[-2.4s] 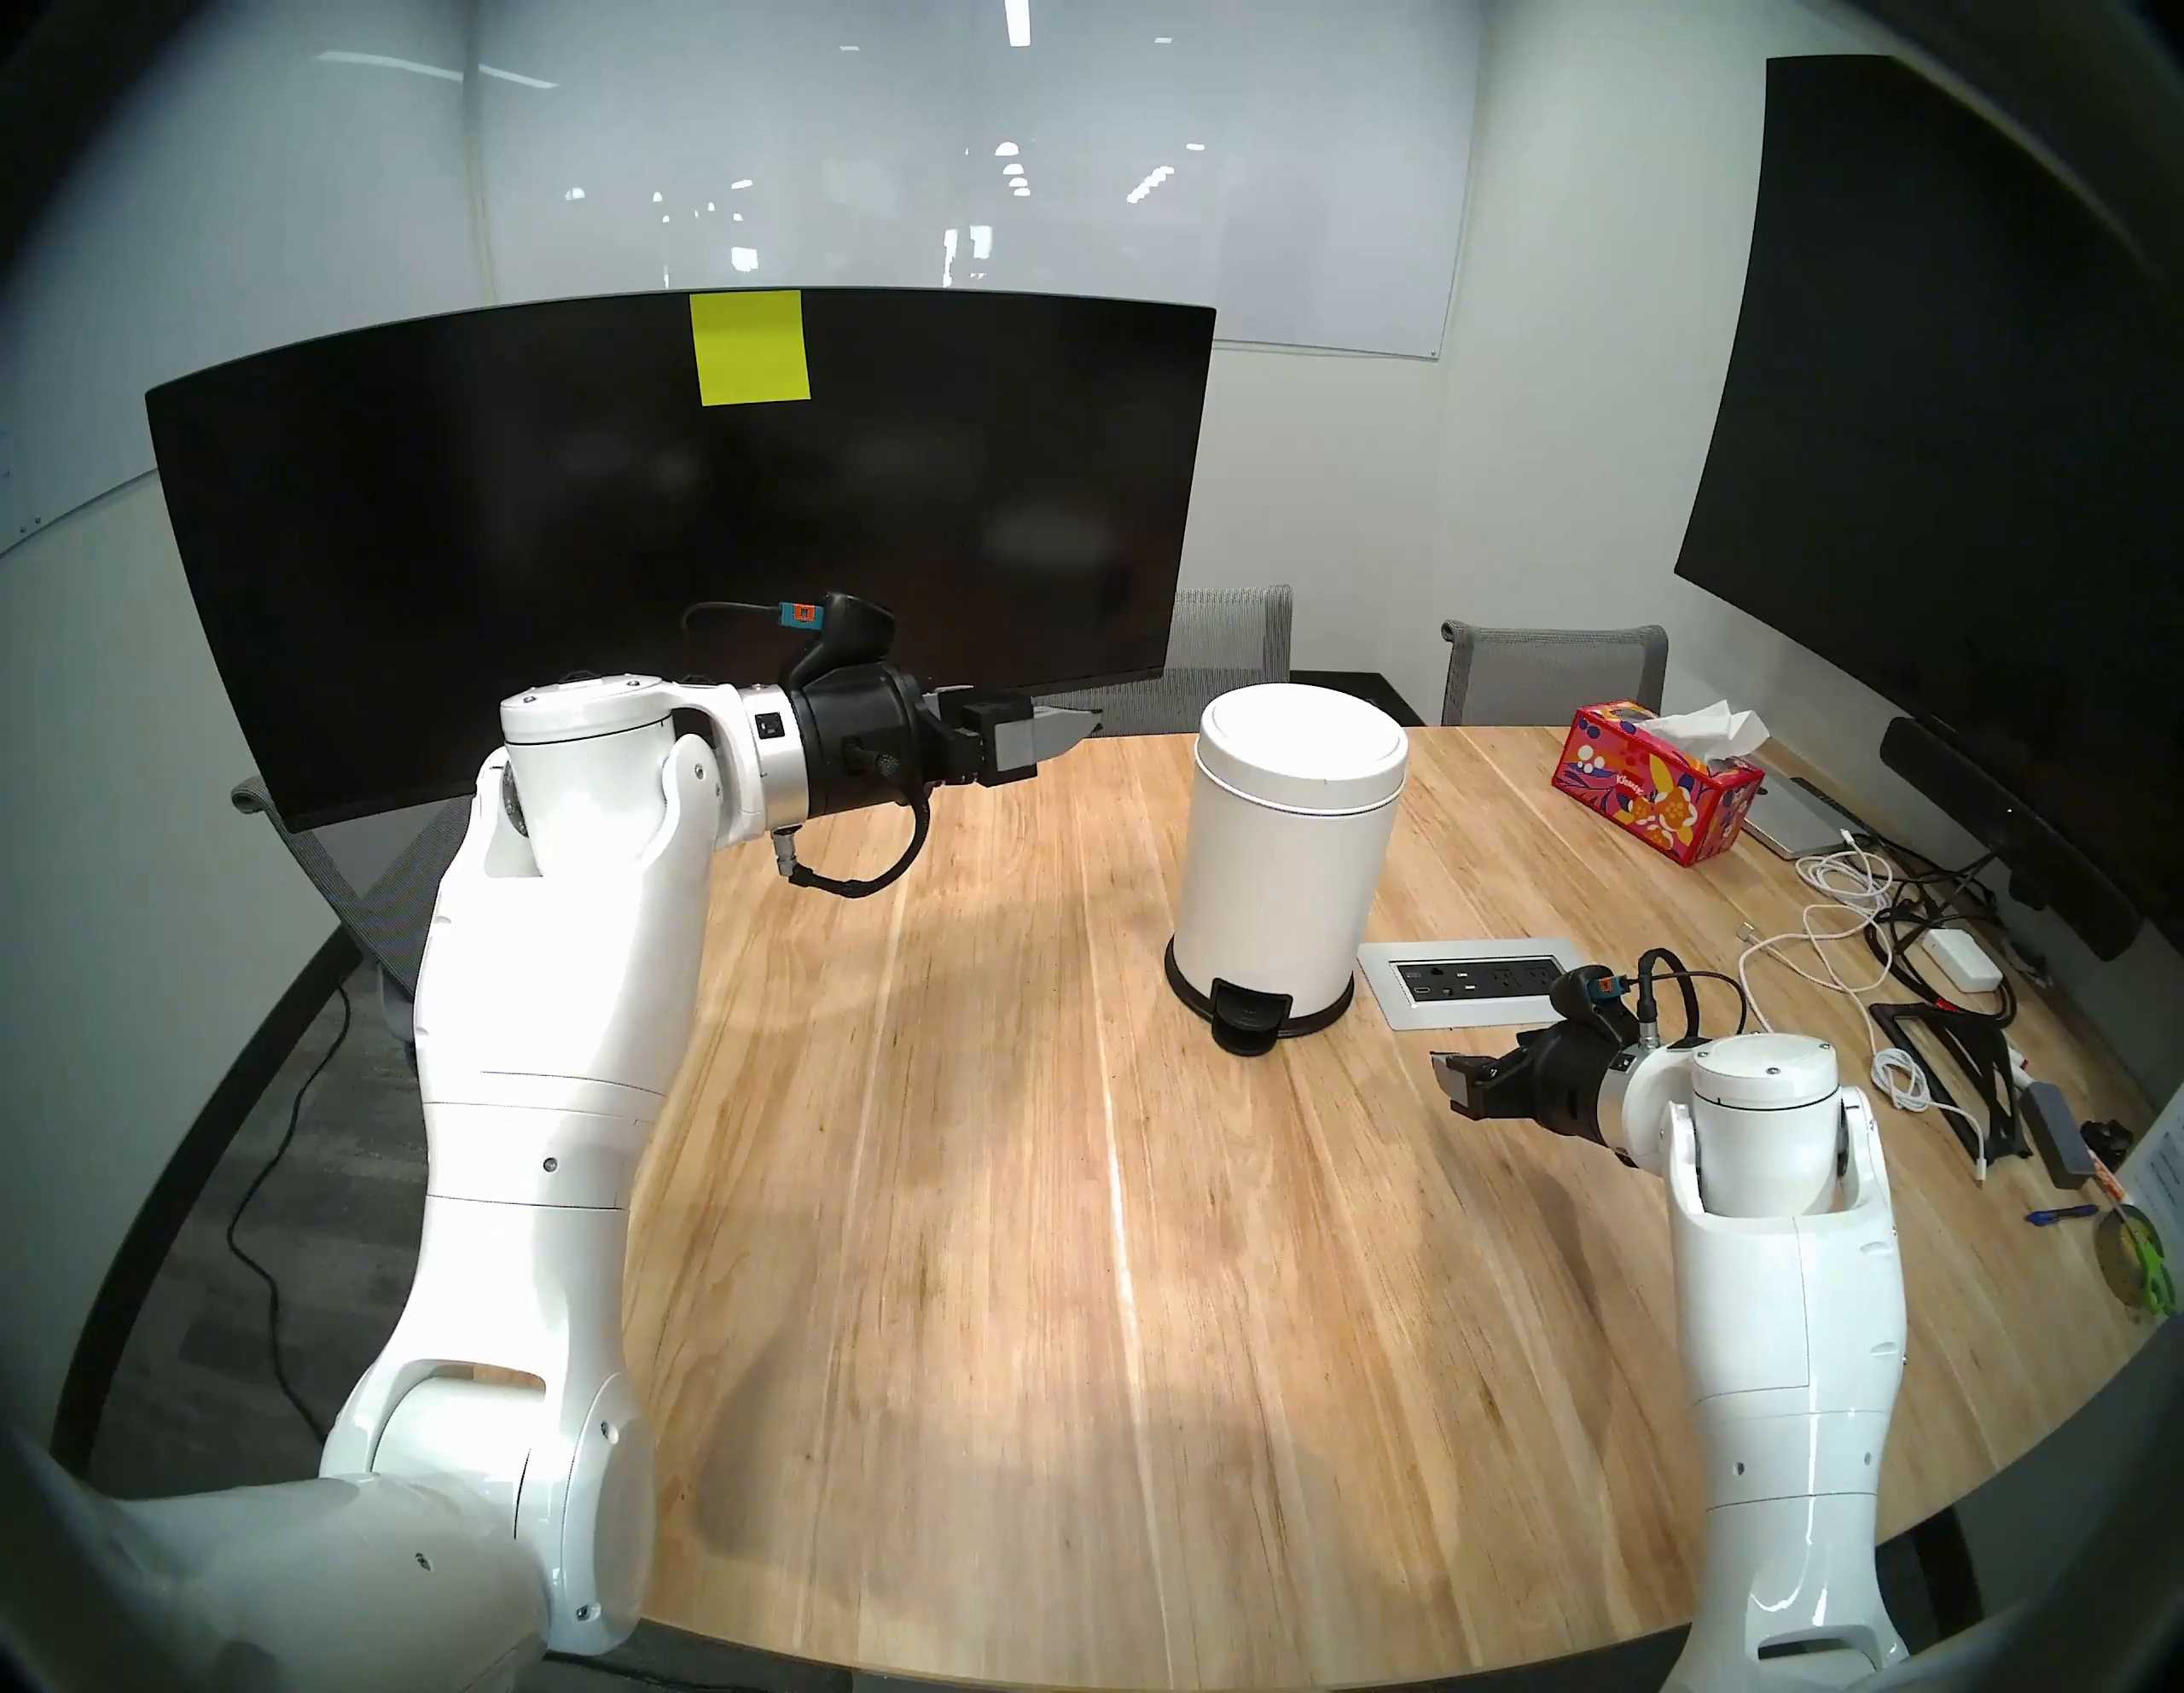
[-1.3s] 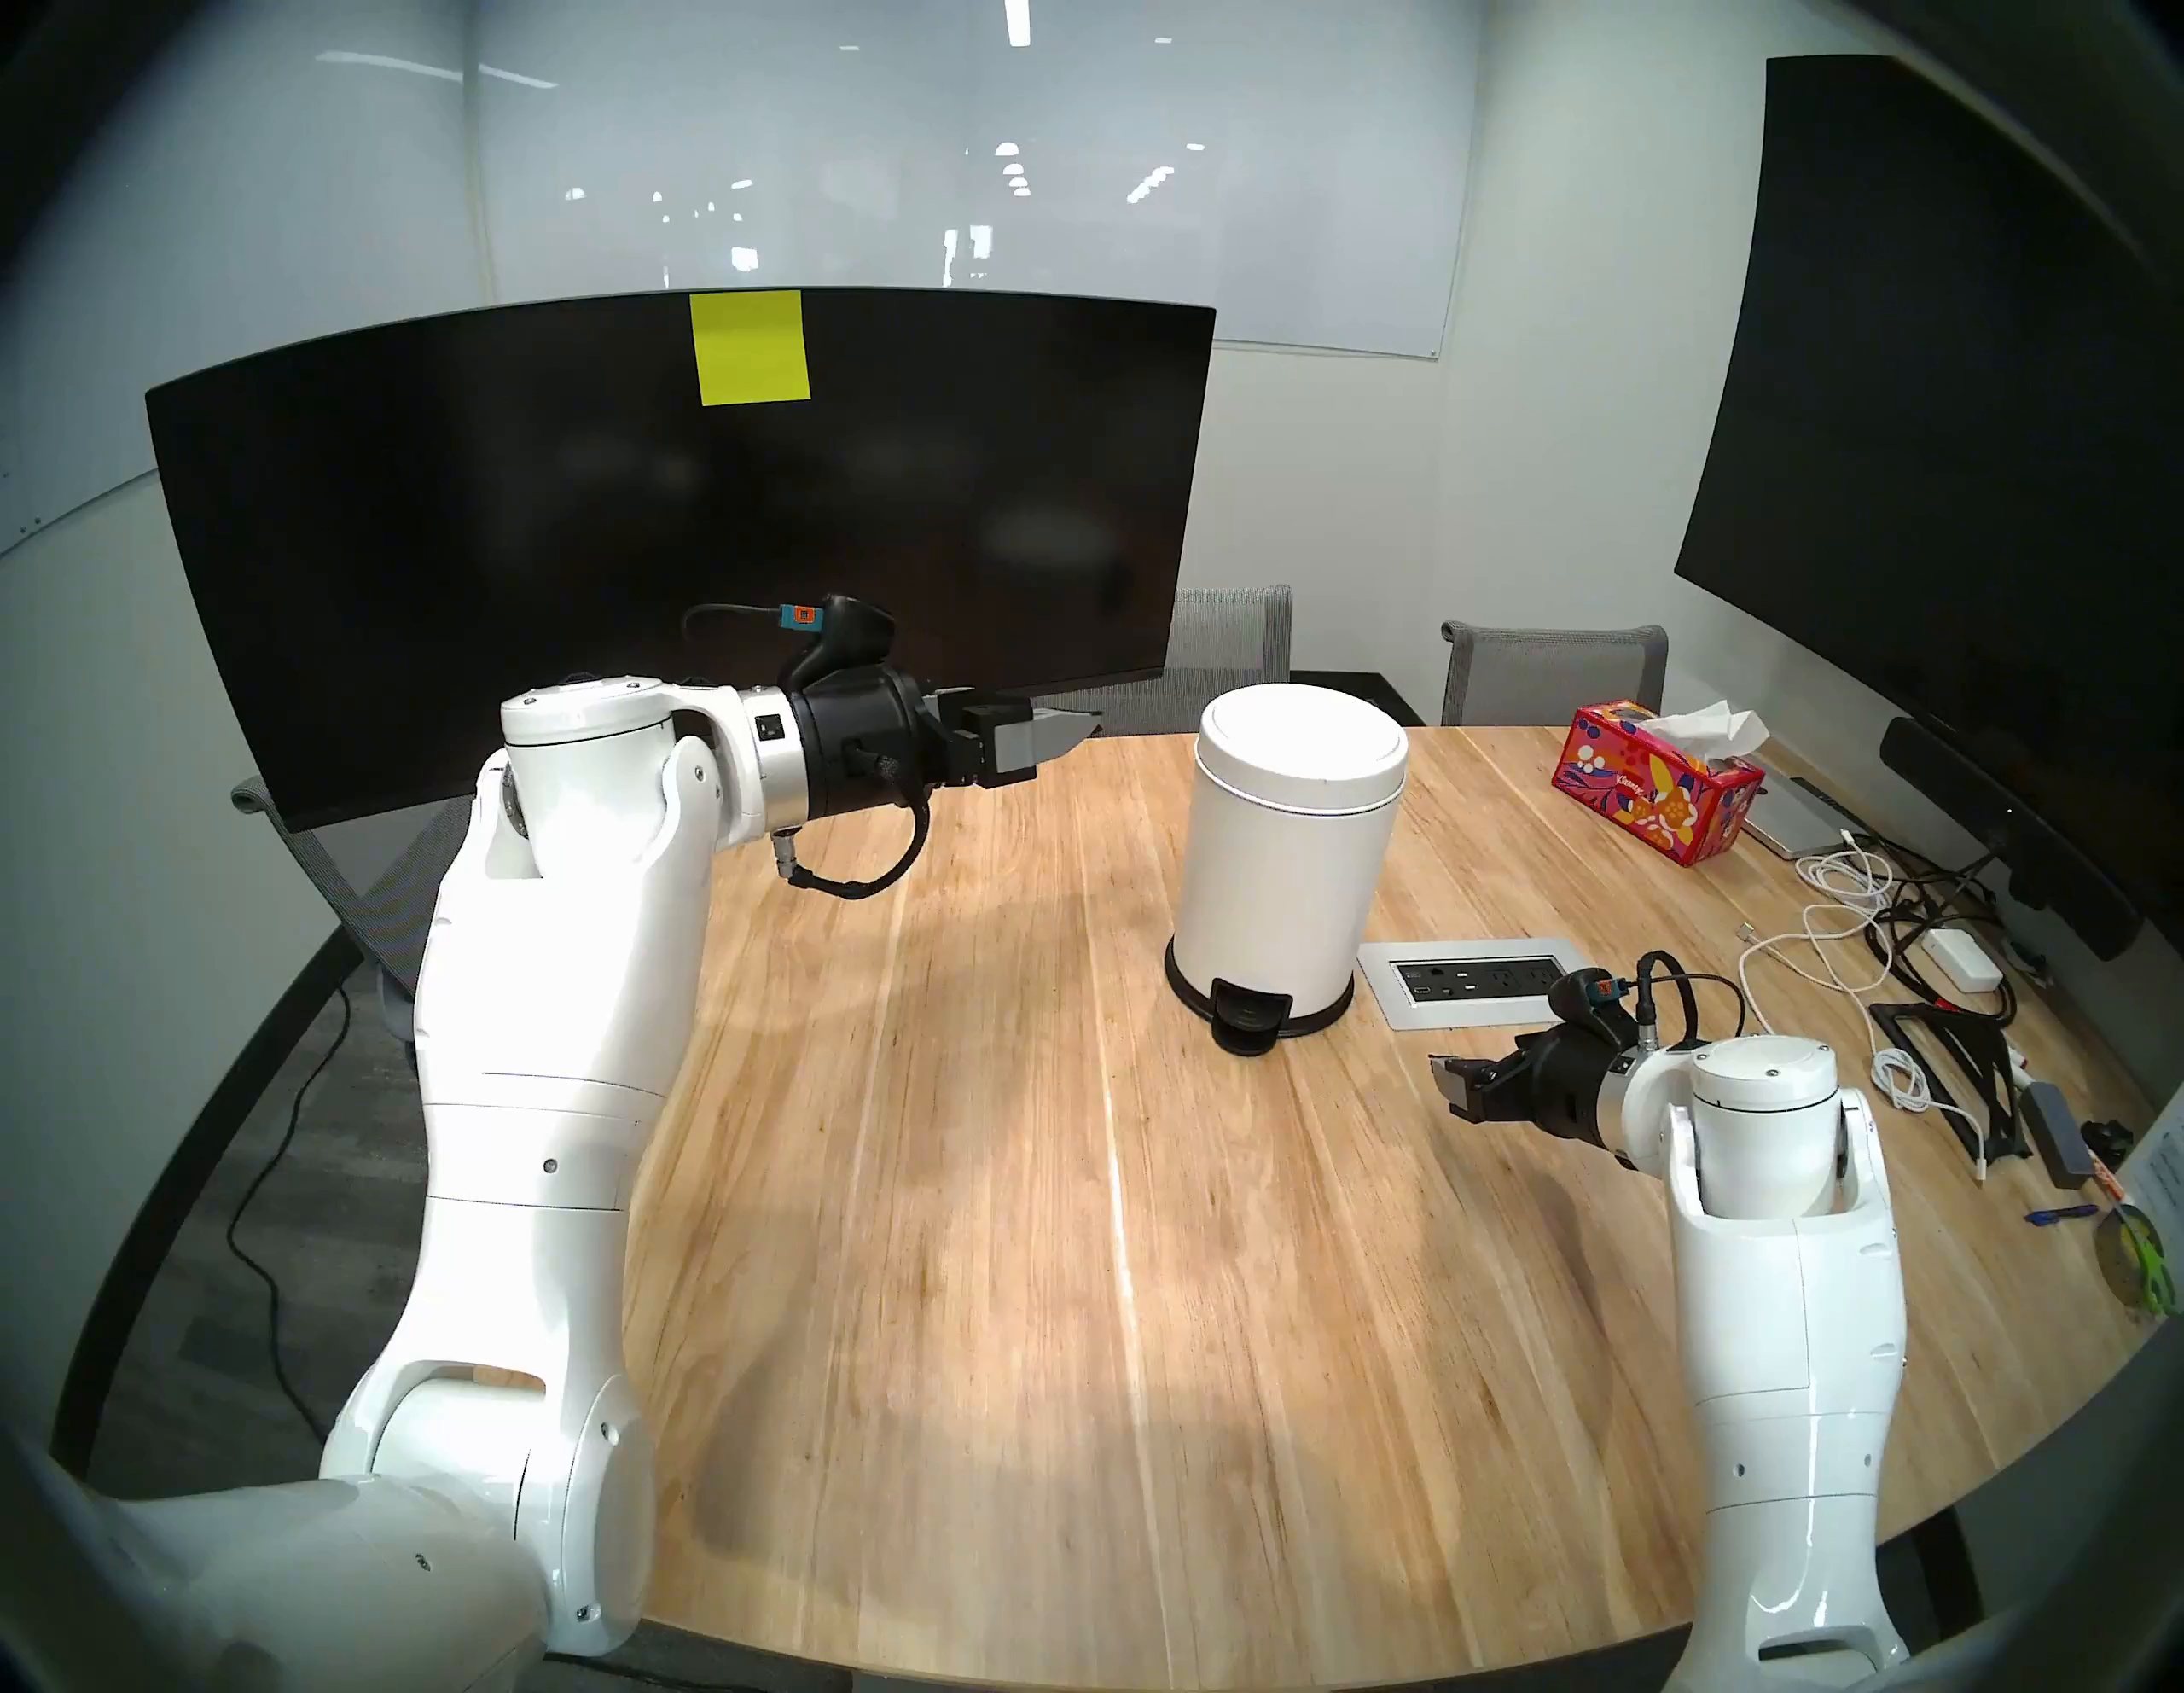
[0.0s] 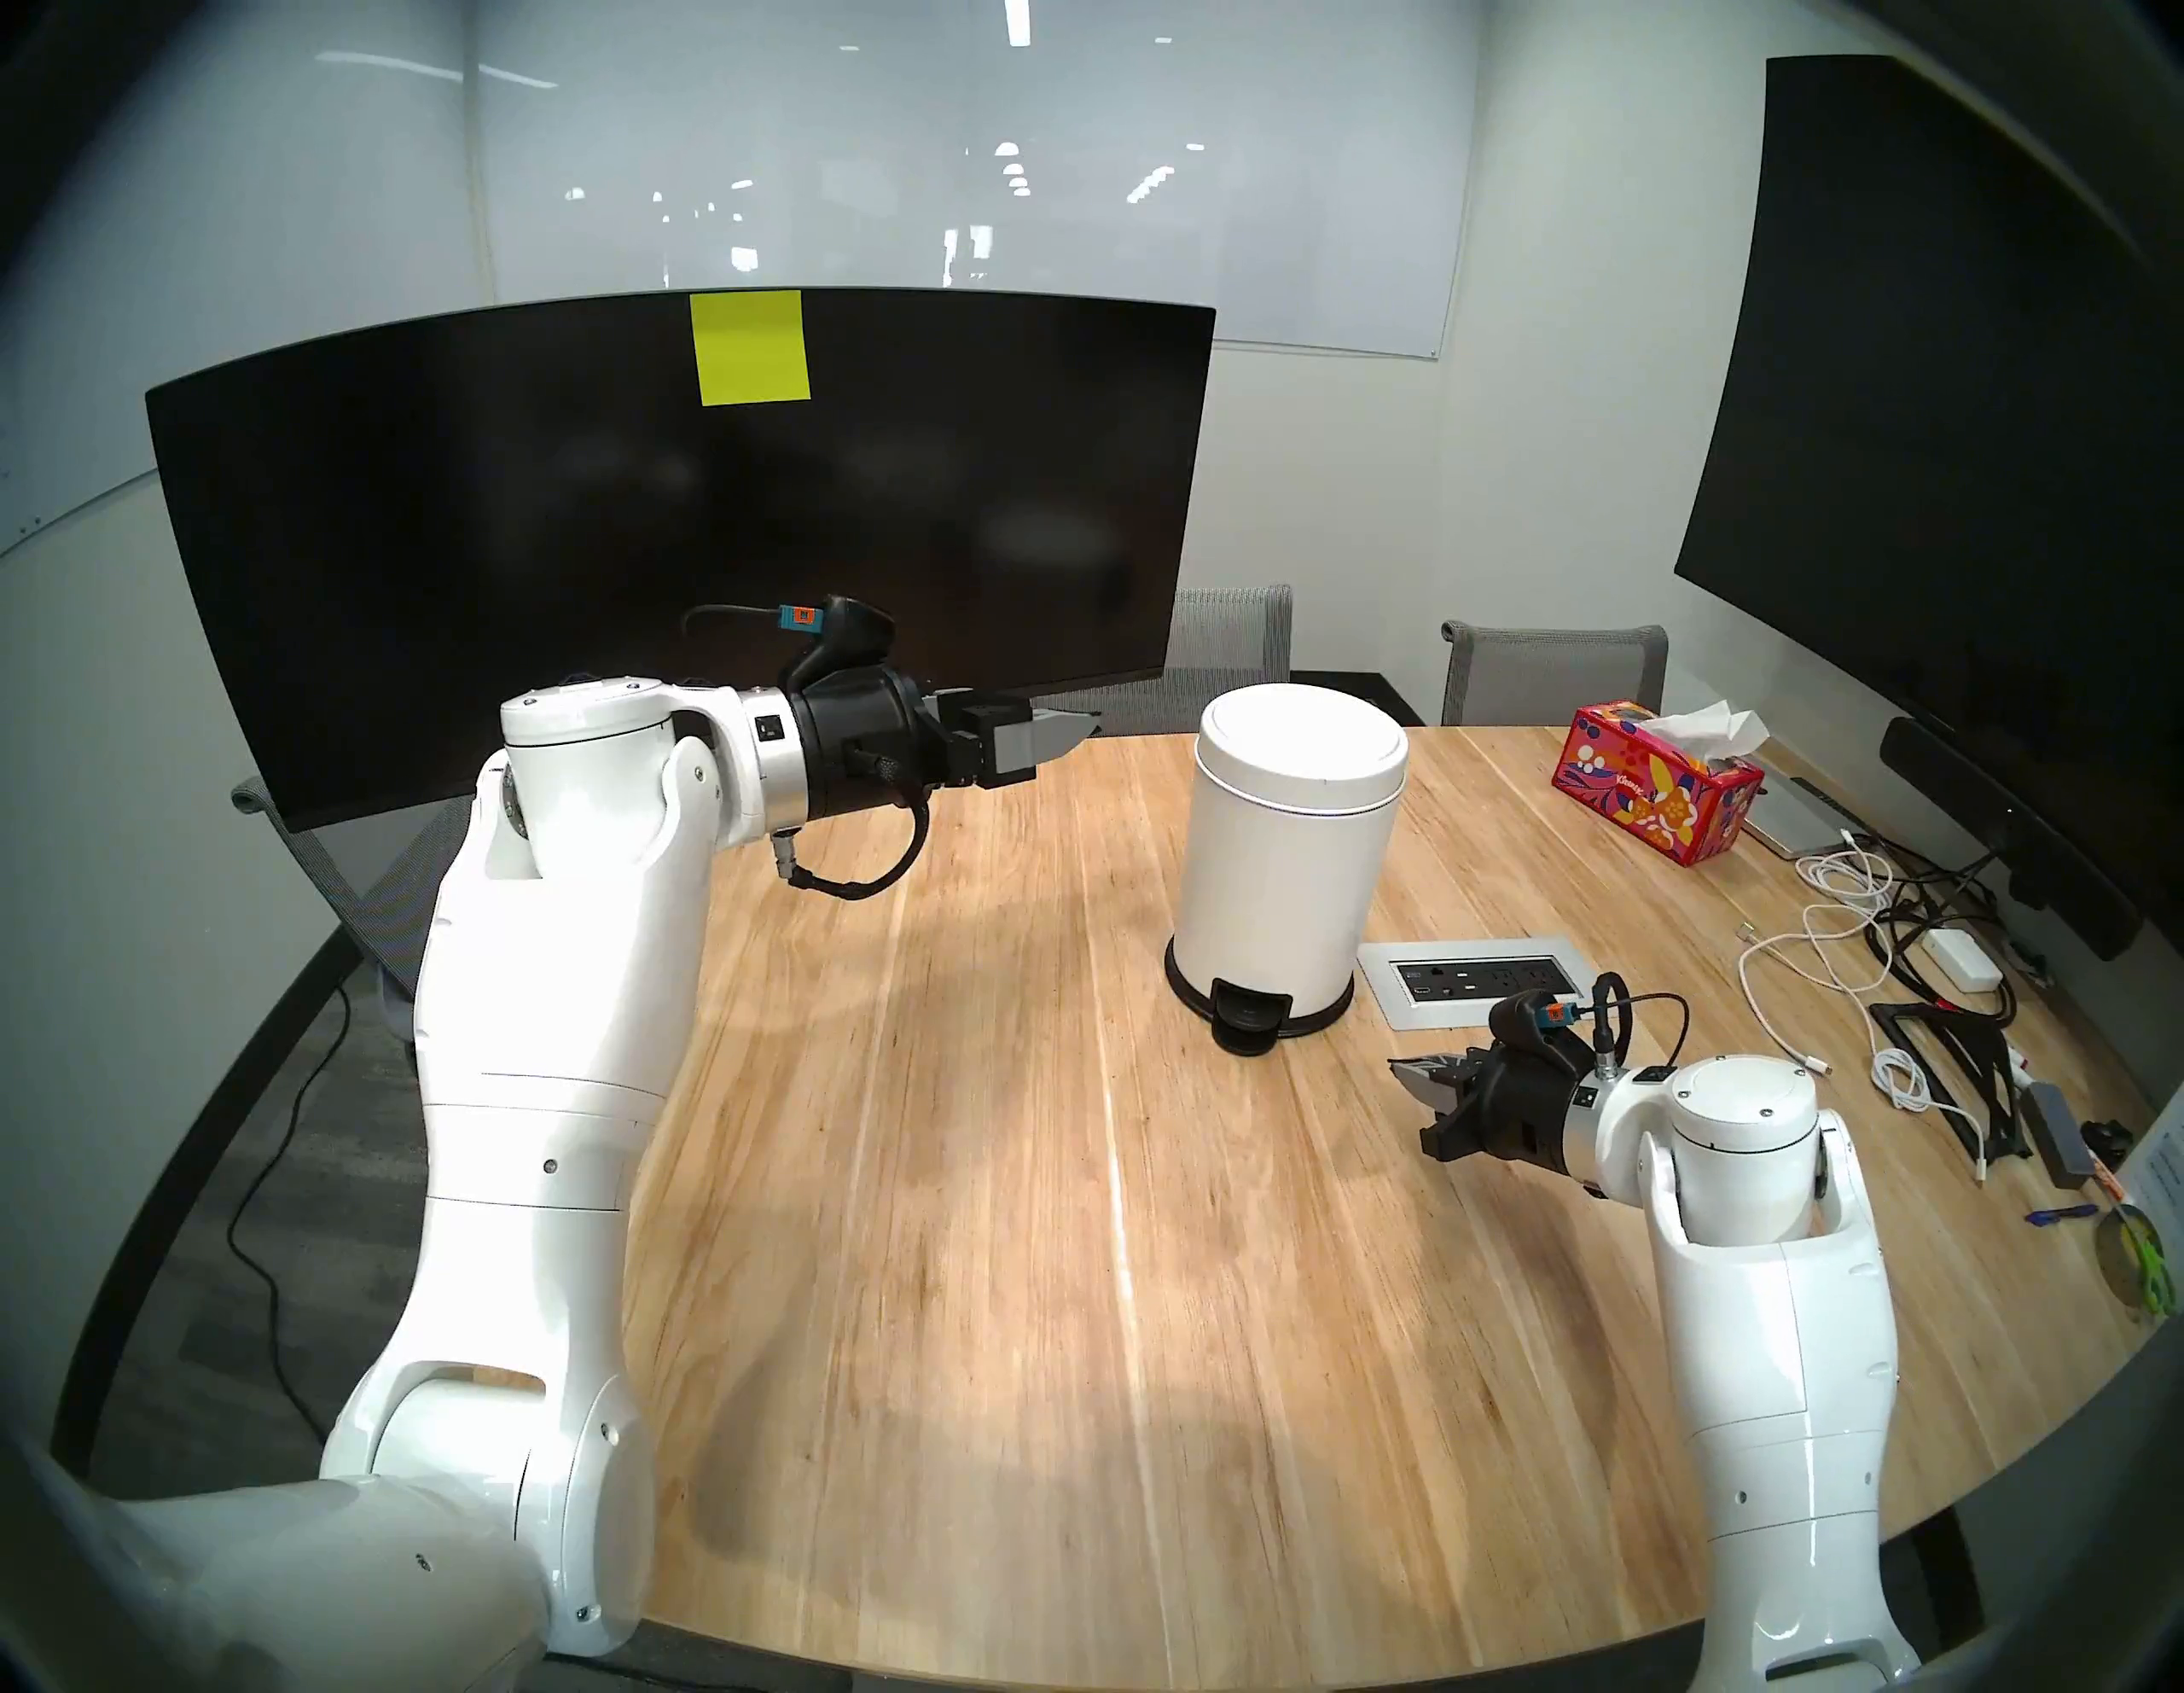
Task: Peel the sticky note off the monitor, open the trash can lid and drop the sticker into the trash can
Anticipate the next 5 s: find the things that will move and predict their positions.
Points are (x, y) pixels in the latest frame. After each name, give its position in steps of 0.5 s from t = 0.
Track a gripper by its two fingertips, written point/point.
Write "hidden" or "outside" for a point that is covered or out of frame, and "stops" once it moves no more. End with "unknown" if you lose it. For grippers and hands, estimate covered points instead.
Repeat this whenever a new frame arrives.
robot's right gripper: (1394, 1065)/(1392, 1066) (1364, 1058)/(1362, 1059) (1351, 1049)/(1349, 1051) (1323, 1023)/(1320, 1024) (1310, 1012)/(1308, 1013) (1301, 1016)/(1299, 1017) (1285, 1028)/(1282, 1029) (1278, 1036)/(1276, 1037) (1278, 1051)/(1276, 1052) stops

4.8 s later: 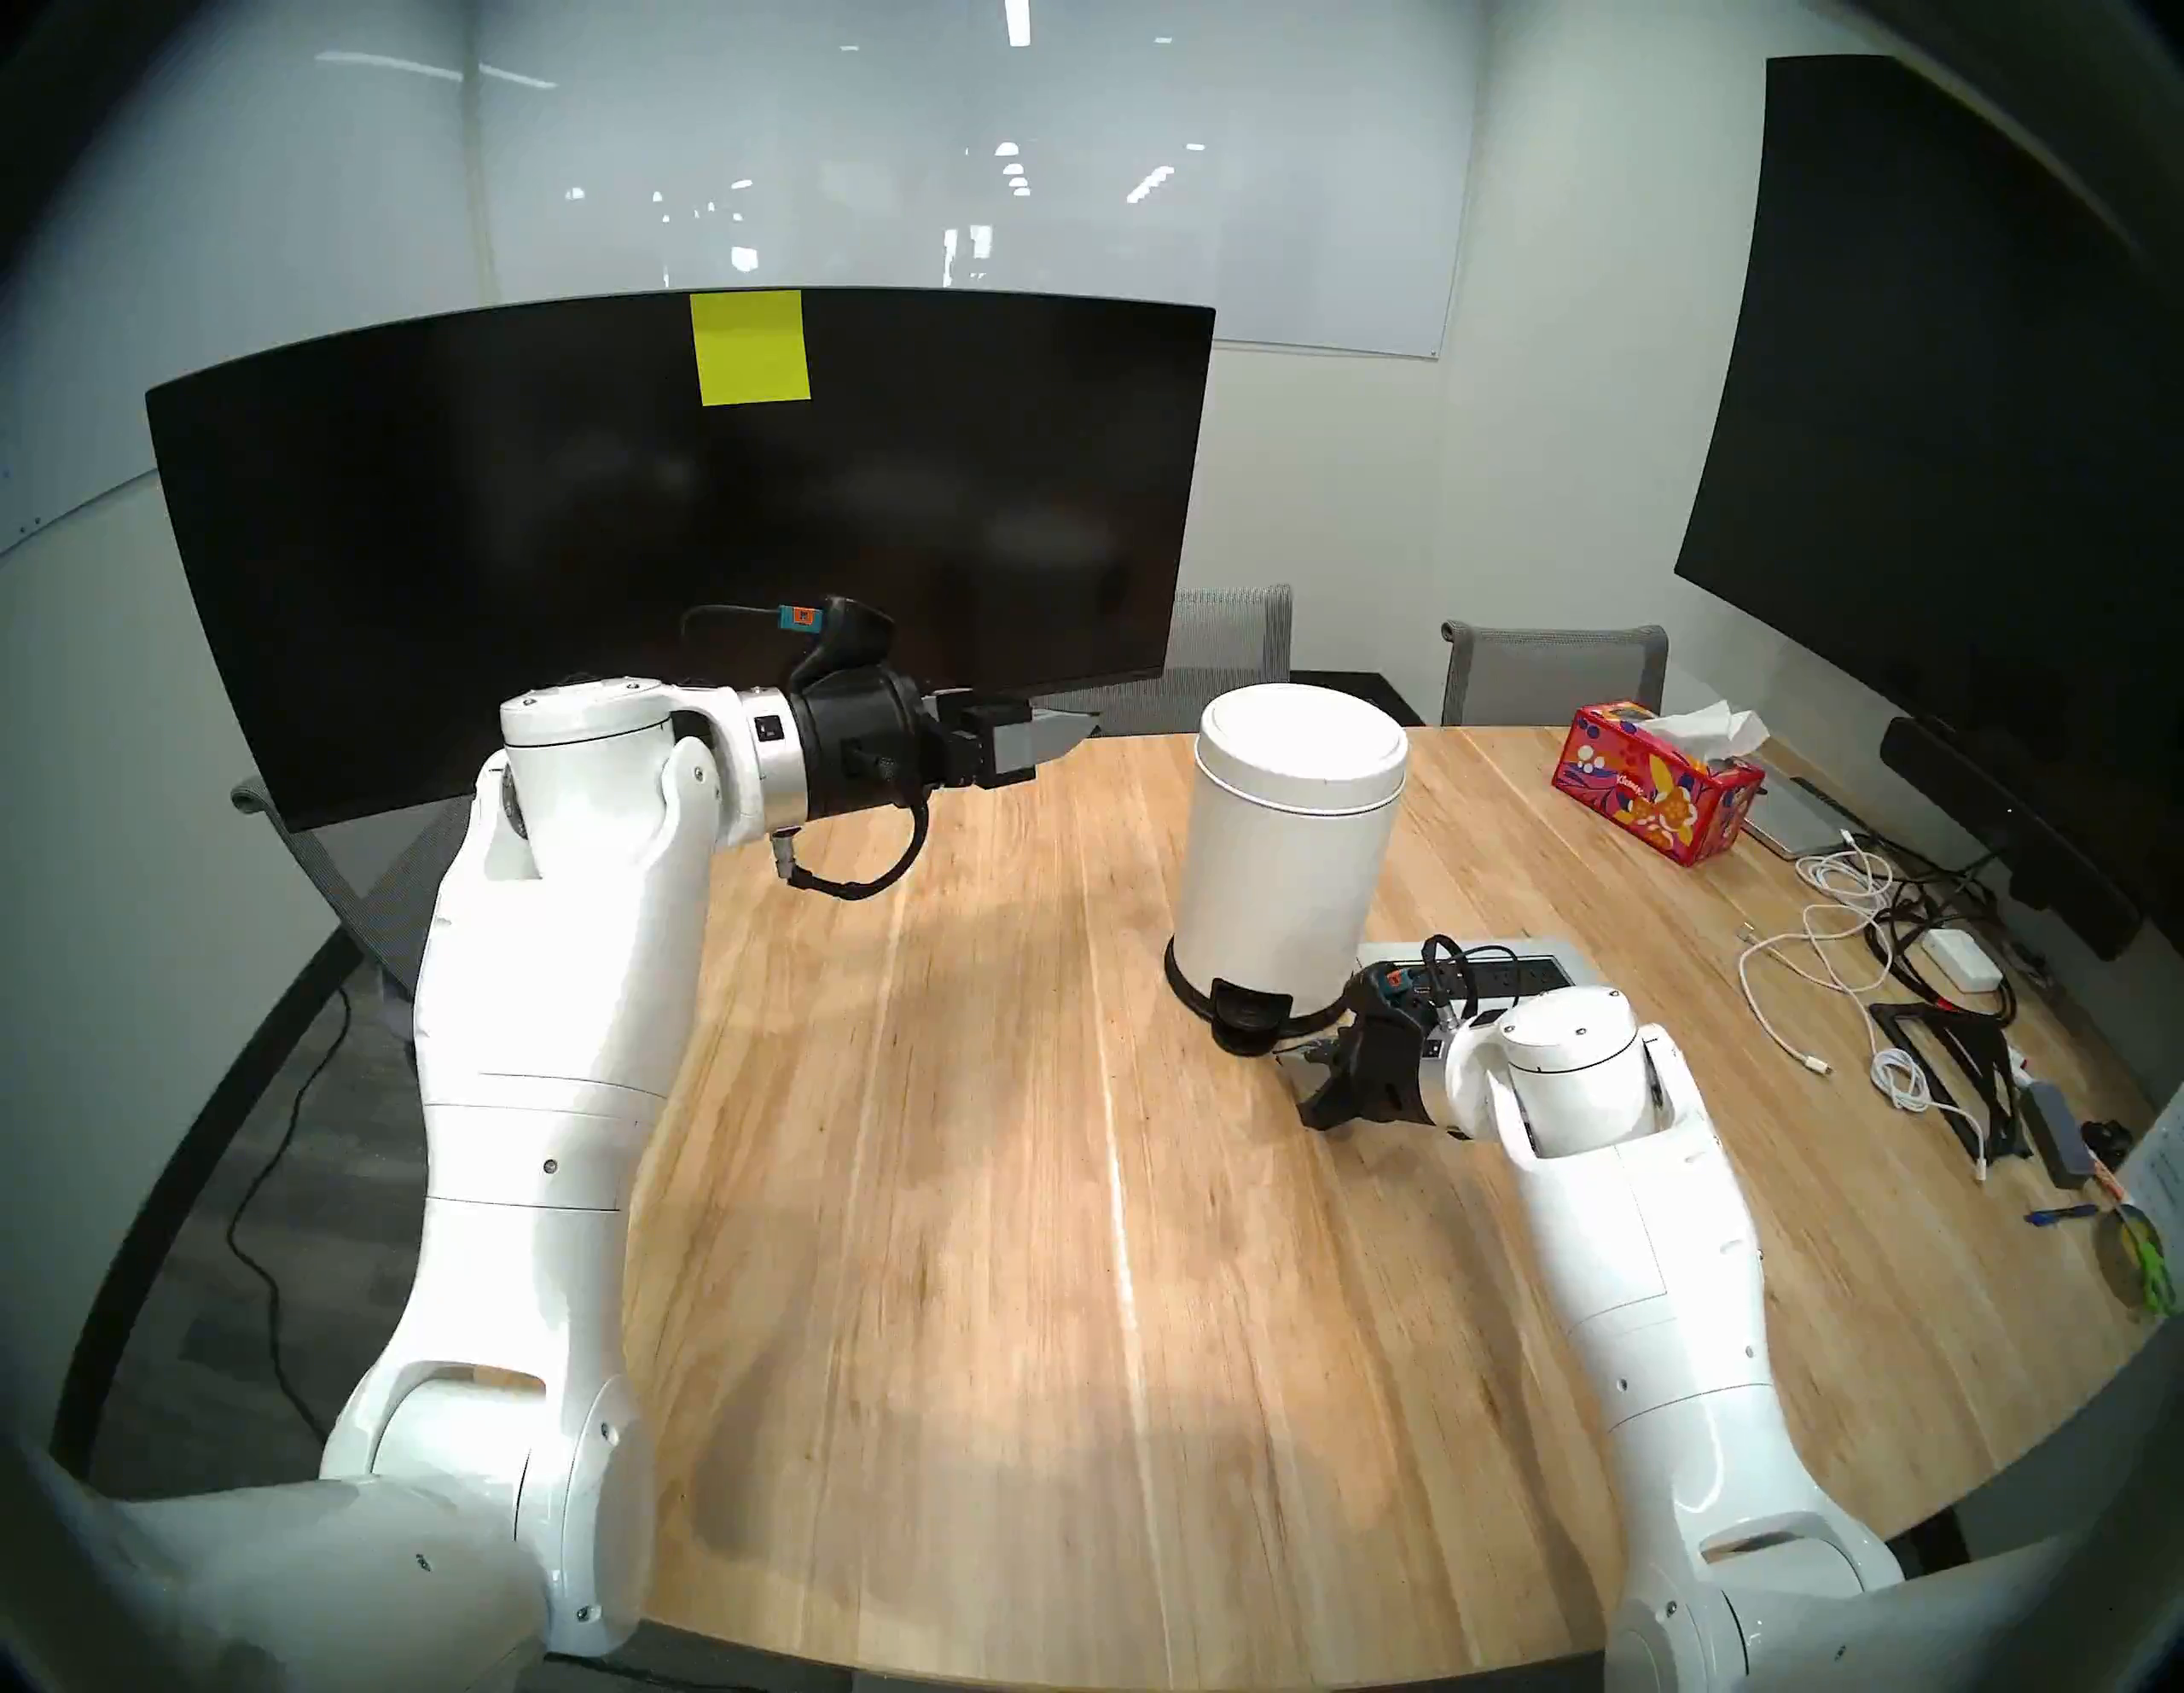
robot's right gripper: (1280, 1056)/(1278, 1057) (1278, 1070)/(1275, 1072) (1286, 1055)/(1284, 1056) (1312, 1048)/(1300, 1058) (1366, 1040)/(1316, 1084) (1387, 1038)/(1344, 1084) stops

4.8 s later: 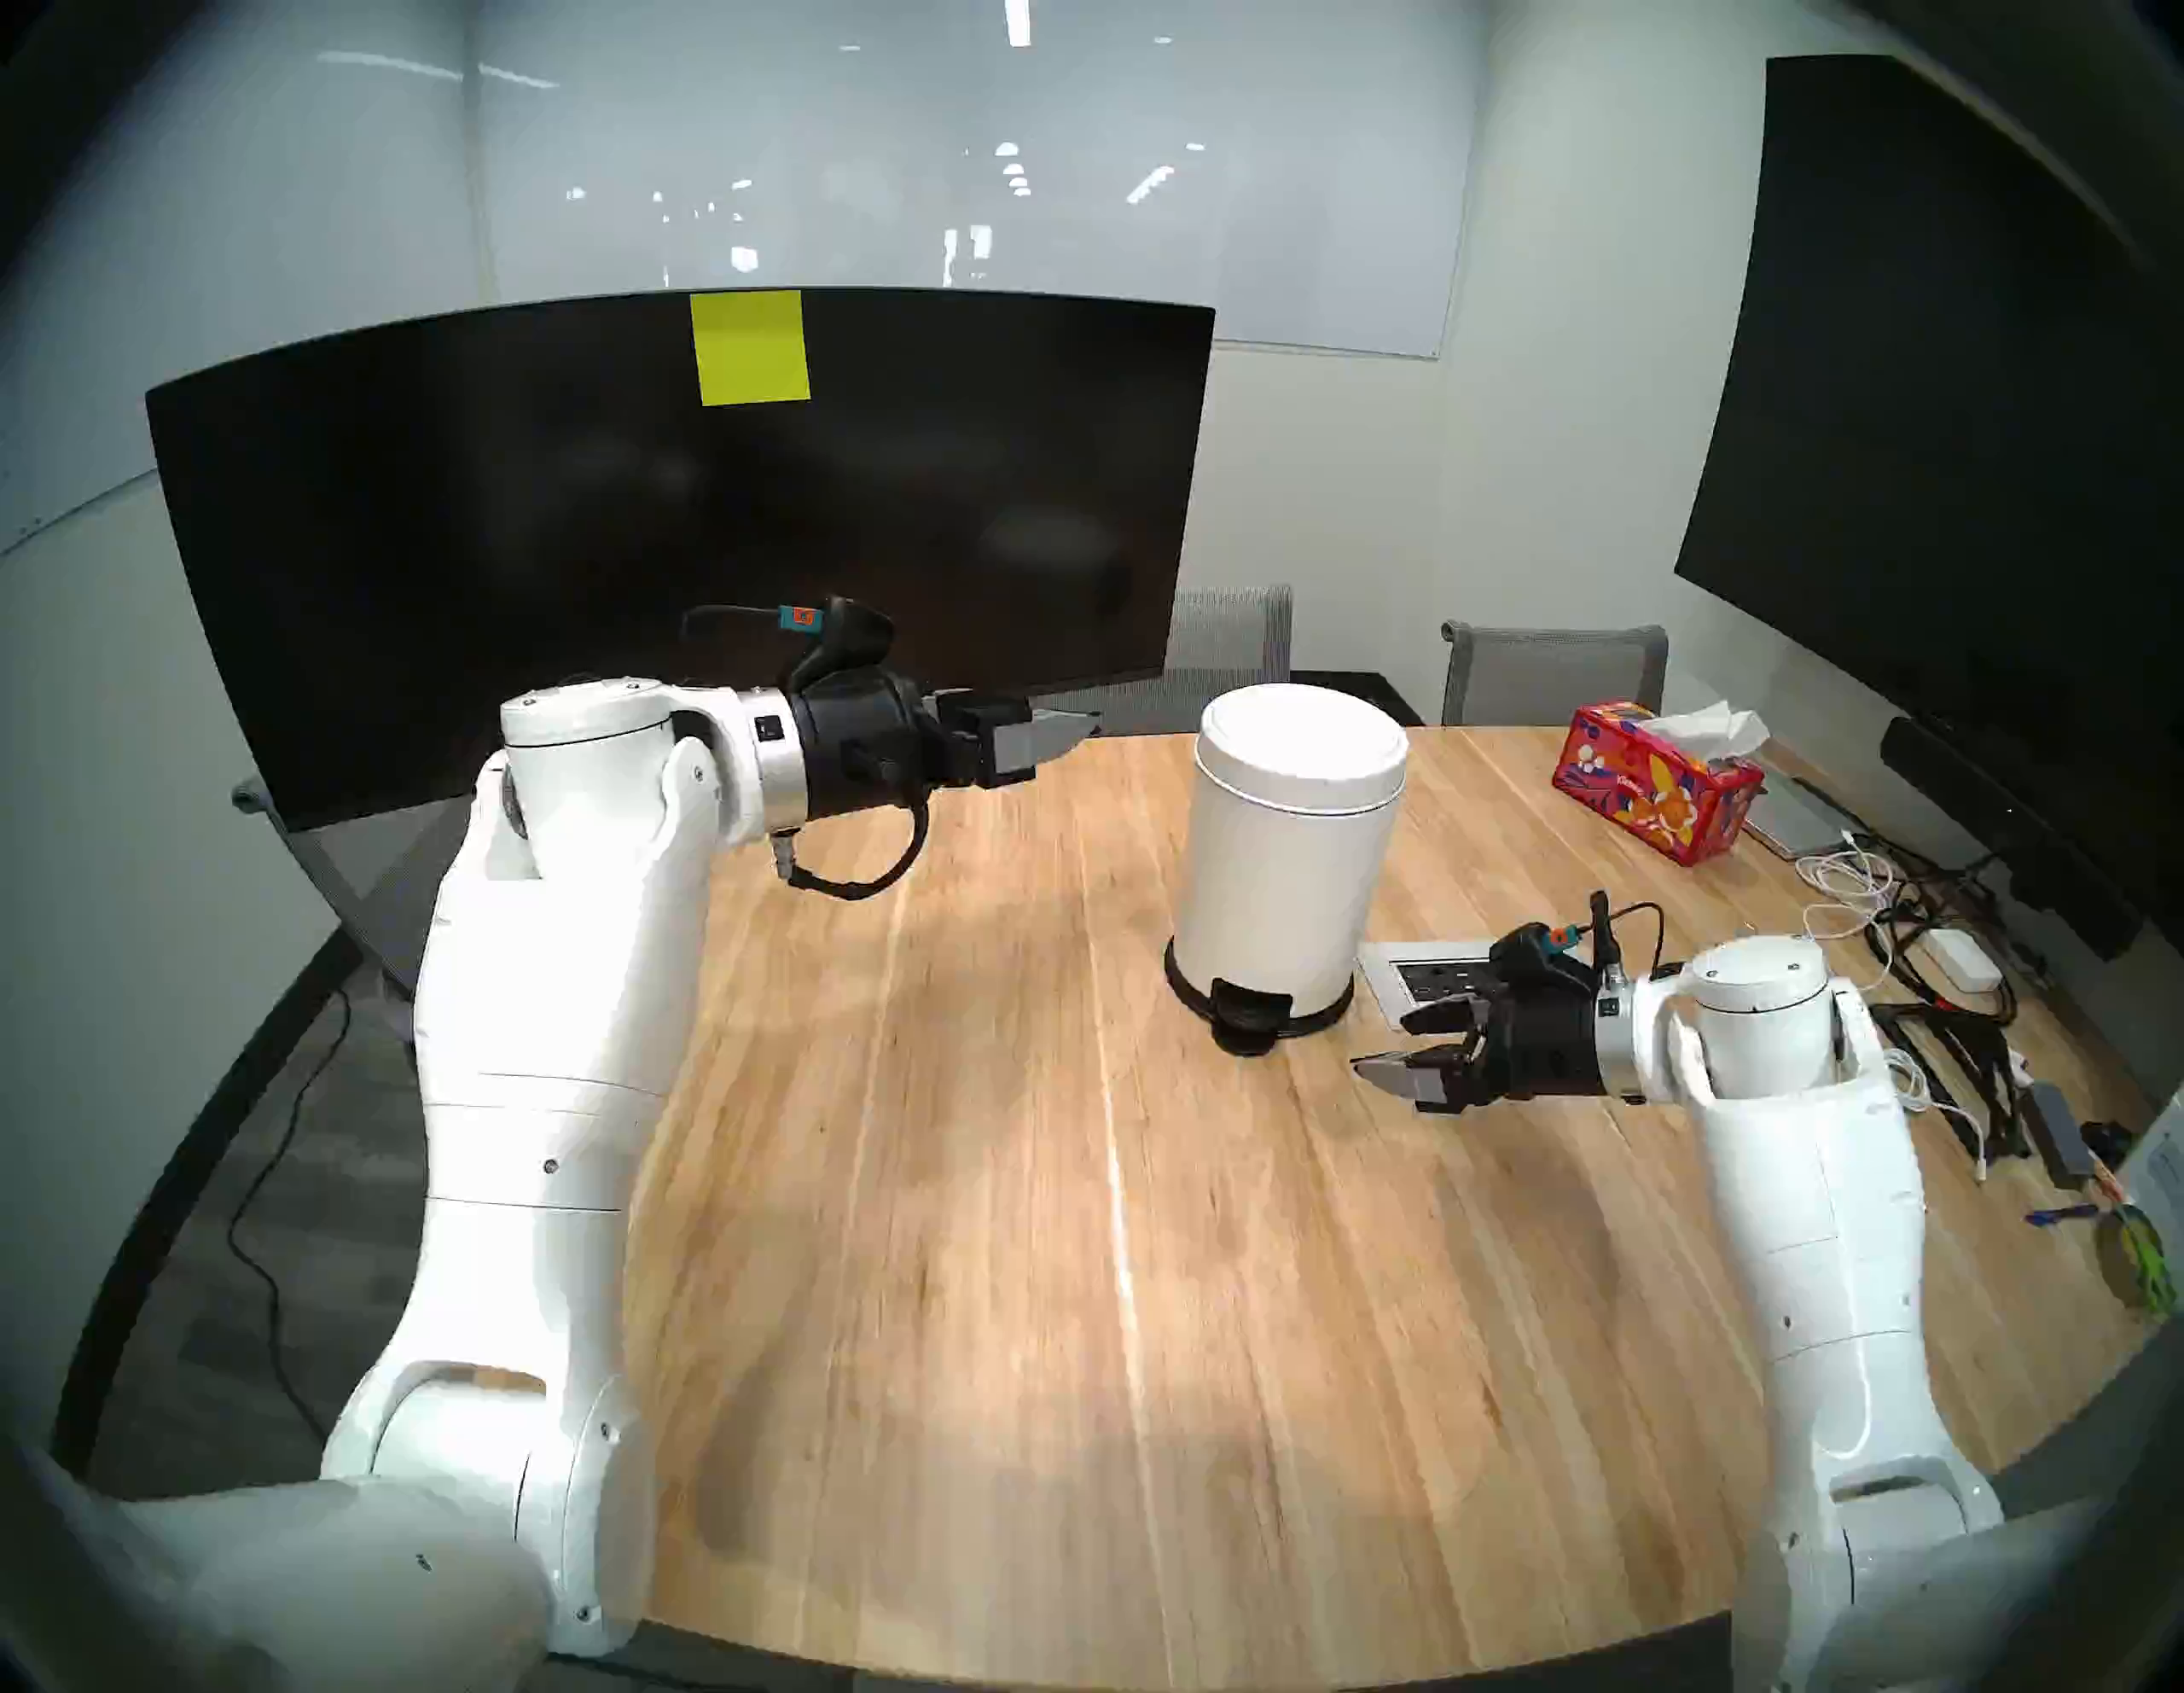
robot's right gripper: (1397, 1022)/(1353, 1065) (1355, 1065)/(1352, 1070) (1307, 1064)/(1305, 1066) (1266, 1030)/(1264, 1032) (1258, 1010)/(1256, 1011) (1259, 1026)/(1257, 1028) (1245, 1033)/(1243, 1034) (1249, 1025)/(1247, 1026) stops

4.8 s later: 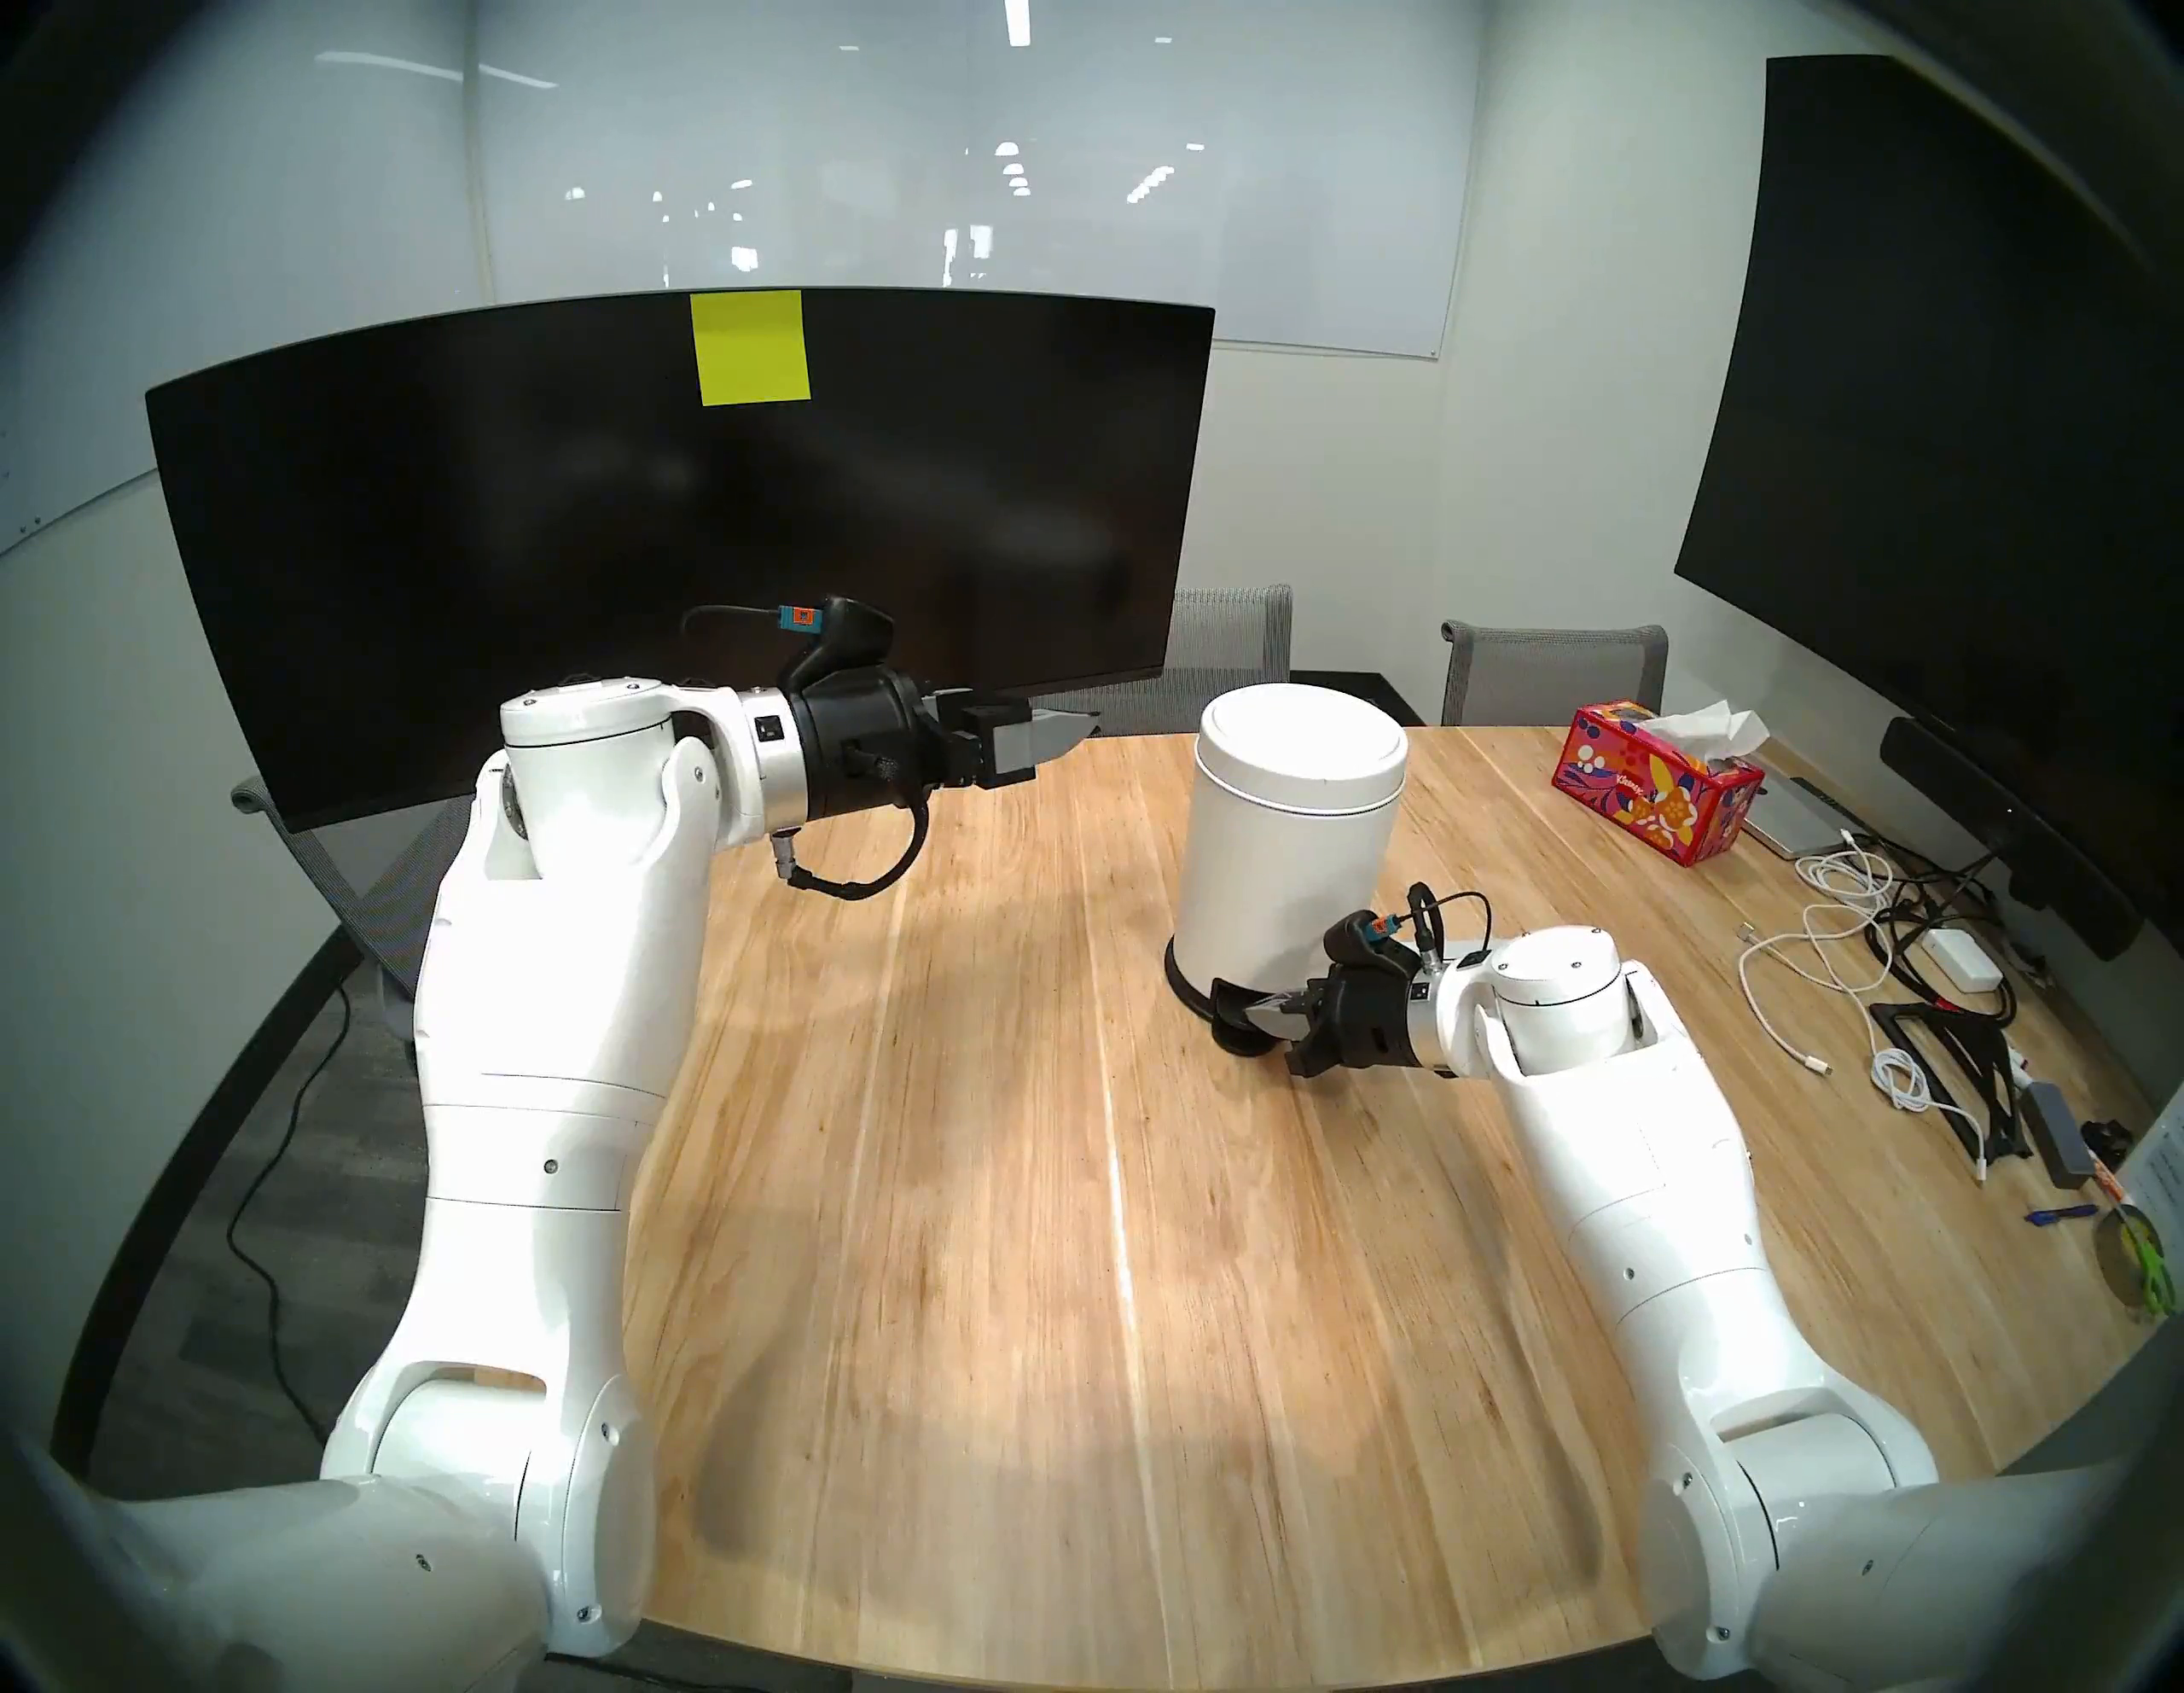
white trash can lid: (1300, 741) (1300, 741) (1303, 735) (1323, 636) (1327, 612) stops

